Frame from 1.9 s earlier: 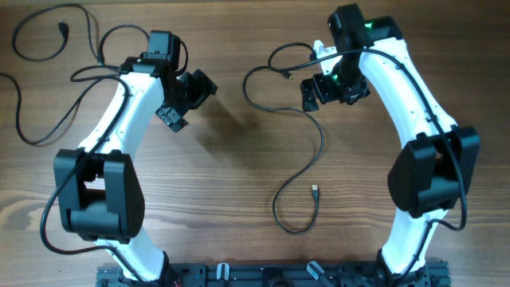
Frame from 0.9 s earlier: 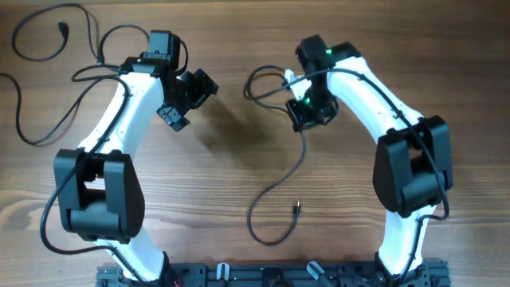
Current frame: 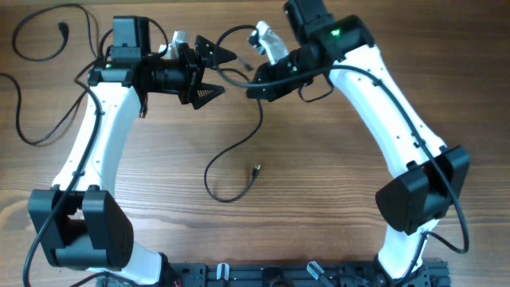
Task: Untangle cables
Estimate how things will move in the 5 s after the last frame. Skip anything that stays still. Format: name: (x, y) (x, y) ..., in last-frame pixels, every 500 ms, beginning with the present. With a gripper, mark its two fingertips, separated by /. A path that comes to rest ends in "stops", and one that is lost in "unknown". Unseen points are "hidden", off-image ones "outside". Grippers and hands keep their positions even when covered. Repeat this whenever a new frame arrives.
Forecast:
black USB cable: (237, 140) (229, 143) (208, 129) (177, 125) (93, 168) (69, 173) (66, 182) (65, 192) (64, 199) stops
robot's left gripper: (225, 88)/(235, 57) (229, 77)/(231, 69) (228, 73)/(228, 73) (158, 73)/(158, 73) (9, 125)/(9, 124) outside outside (20, 164)/(20, 164) (31, 193)/(23, 158) (88, 189)/(106, 152) (125, 218)/(143, 190)
robot's right gripper: (248, 94)/(248, 94) (234, 96)/(235, 96) (225, 101)/(242, 92) (231, 95)/(262, 85) (232, 97)/(264, 87) (232, 97)/(264, 87) (233, 100)/(265, 90) (235, 102)/(266, 92) (236, 105)/(267, 94) (235, 103)/(266, 92) (234, 101)/(265, 89)

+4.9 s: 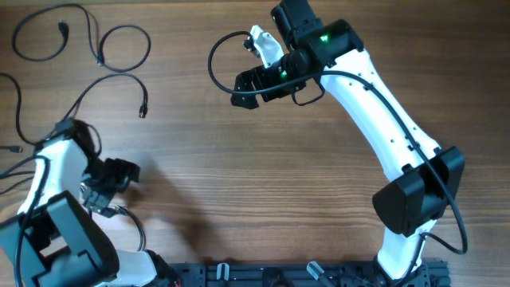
black USB cable: (64, 199) (64, 199) (64, 199) (64, 199) (66, 198) (69, 196) (70, 184) (70, 164) stops
robot's left gripper: (120, 213)/(138, 184) (123, 221)/(142, 188) (137, 222)/(153, 188) (126, 229)/(139, 195) (128, 230)/(136, 200) (123, 210)/(125, 202) (125, 175)/(125, 175) (105, 142)/(106, 131) (61, 130)/(68, 101) (47, 163)/(53, 133) (51, 161)/(58, 137)

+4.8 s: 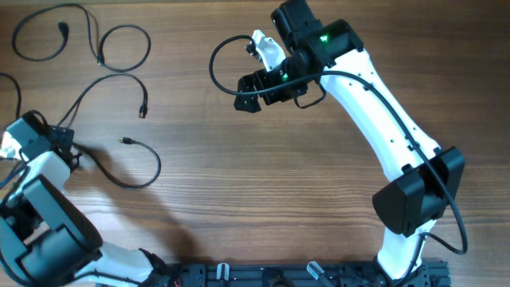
black USB cable: (70, 162) (71, 164) (69, 173) (67, 180) stops
robot's left gripper: (49, 163)/(57, 135) (57, 156)/(60, 144) (50, 164)/(50, 164) (43, 173)/(43, 153) (23, 159)/(24, 124) (121, 120)/(153, 94) (120, 124)/(153, 99) stops
robot's right gripper: (237, 105)/(269, 95) (237, 107)/(269, 97) (237, 107)/(269, 97) (237, 107)/(269, 97) (237, 99)/(271, 92) (332, 68)/(375, 71) (356, 57)/(407, 50) (353, 64)/(404, 58) (391, 27)/(449, 34) (413, 61)/(462, 77) (406, 122)/(460, 124)

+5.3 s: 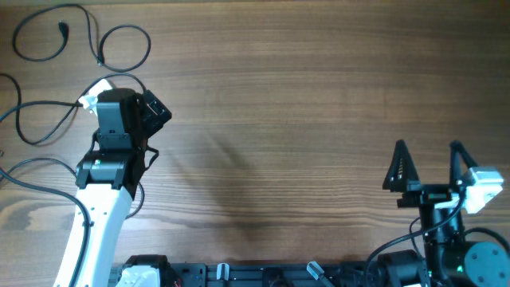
robot's right gripper: (401, 140)/(453, 141) (396, 147)/(448, 147) (394, 139)/(445, 139) (383, 138)/(431, 137) (377, 143)/(420, 144) (374, 145)/(417, 147) (374, 145)/(416, 147) (368, 147)/(411, 145) stops

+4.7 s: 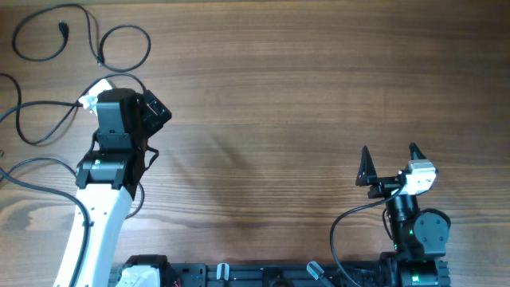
robot's left gripper: (120, 124)/(153, 99) (120, 124)/(153, 99) (120, 124)/(153, 99) (120, 124)/(153, 99) (120, 124)/(153, 99) (120, 124)/(153, 99) (118, 116)/(152, 91) (123, 124)/(156, 99) (121, 145)/(156, 125) (119, 163)/(152, 144) (116, 171)/(148, 152)

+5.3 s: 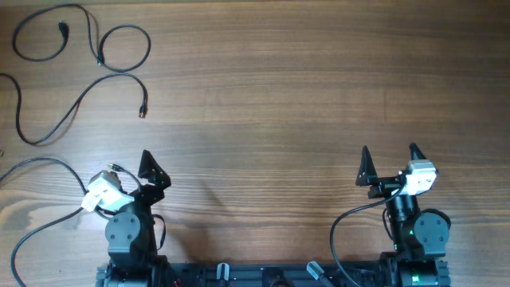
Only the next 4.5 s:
robot's left gripper: (114, 172)/(146, 152) (109, 165)/(140, 145) (108, 164)/(142, 146) (106, 163)/(144, 147) (120, 158)/(159, 147) (127, 156)/(168, 147) stops

